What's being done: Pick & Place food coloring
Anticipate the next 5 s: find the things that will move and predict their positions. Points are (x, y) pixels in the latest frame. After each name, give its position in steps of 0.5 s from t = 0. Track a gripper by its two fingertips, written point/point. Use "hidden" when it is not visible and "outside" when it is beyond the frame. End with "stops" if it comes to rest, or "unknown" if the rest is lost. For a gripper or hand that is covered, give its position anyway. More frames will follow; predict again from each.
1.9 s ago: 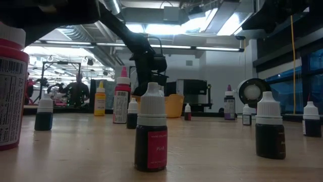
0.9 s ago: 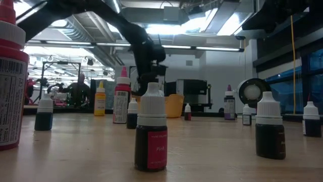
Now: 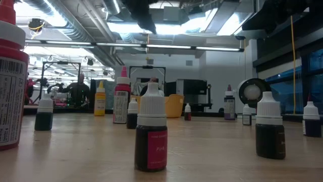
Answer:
robot's left gripper: (157, 32)/(156, 29) (153, 19)/(149, 13) (153, 21)/(151, 11) (151, 46)/(149, 39) (136, 86)/(133, 81) (132, 106)/(128, 104) (138, 109)/(136, 108) (133, 112)/(130, 112) (132, 117)/(128, 118) (130, 120)/(126, 121) (127, 121)/(124, 122)

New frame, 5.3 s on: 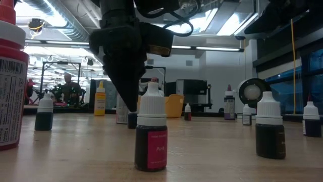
pink squeeze bottle: (124, 98) (136, 82) (161, 109) (167, 116) stops
small dark dropper bottle: (134, 114) (151, 71) (155, 63) (152, 50) (146, 45) (139, 65) (139, 88) (143, 96) hidden hidden hidden
robot's left gripper: (132, 113)/(131, 113) (153, 61)/(153, 60) (154, 60)/(154, 58) (156, 48)/(157, 47) (143, 43)/(144, 42) (137, 67)/(137, 67) (139, 87)/(139, 87) (145, 98)/(146, 98) (143, 106)/(143, 106) (141, 107)/(142, 107) (154, 81)/(155, 80)

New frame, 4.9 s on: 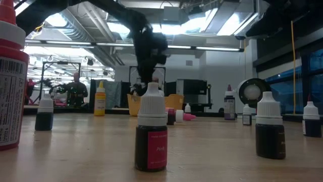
small teal dropper bottle: (44, 113) (44, 113) (44, 113) (44, 113) (44, 113) (44, 113) (44, 113) (44, 113) (44, 111) (55, 92) (98, 53)
robot's left gripper: (150, 89)/(151, 89) (153, 52)/(153, 49) (136, 16)/(133, 10) (97, 32)/(95, 25) (63, 59)/(60, 51) (50, 76)/(46, 62) (47, 100)/(40, 91) (48, 119)/(39, 114) (46, 118)/(42, 116) (53, 97)/(51, 95) (109, 48)/(110, 46)

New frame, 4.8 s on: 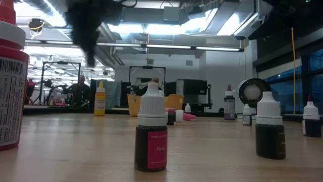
small teal dropper bottle: (90, 56) (110, 49) (129, 59) (146, 79) hidden hidden hidden hidden hidden hidden hidden
robot's left gripper: (92, 59)/(93, 57) (114, 50)/(114, 48) (130, 61)/(131, 61) (149, 79)/(149, 79) (152, 92)/(153, 92) (153, 101)/(154, 101) (153, 106)/(153, 106) (152, 109)/(153, 110) (151, 107)/(153, 108) (157, 92)/(159, 92) (166, 62)/(166, 58)

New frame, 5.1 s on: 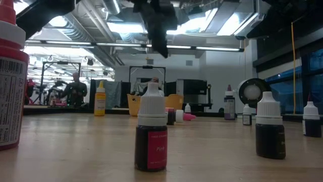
small red dropper bottle: (188, 112) (188, 112) (188, 112) (188, 112) (188, 112) (188, 112) (188, 112) (186, 107) (180, 64) (169, 51) (156, 58)
robot's left gripper: (167, 57)/(167, 53) (174, 50)/(173, 46) (185, 73)/(185, 70) (186, 93)/(186, 91) (190, 108)/(190, 108) (187, 115)/(187, 115) (188, 115)/(188, 114) (187, 110)/(187, 109) (185, 53)/(185, 51) (169, 50)/(170, 48) (154, 58)/(155, 57)

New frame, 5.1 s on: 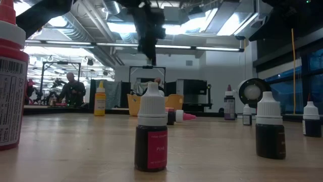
robot's left gripper: (154, 63)/(154, 62) (152, 93)/(153, 93) (154, 99)/(154, 99) (153, 107)/(154, 107) (151, 109)/(151, 109) (151, 103)/(153, 102) (166, 70)/(167, 68) (159, 25)/(158, 18) outside outside outside

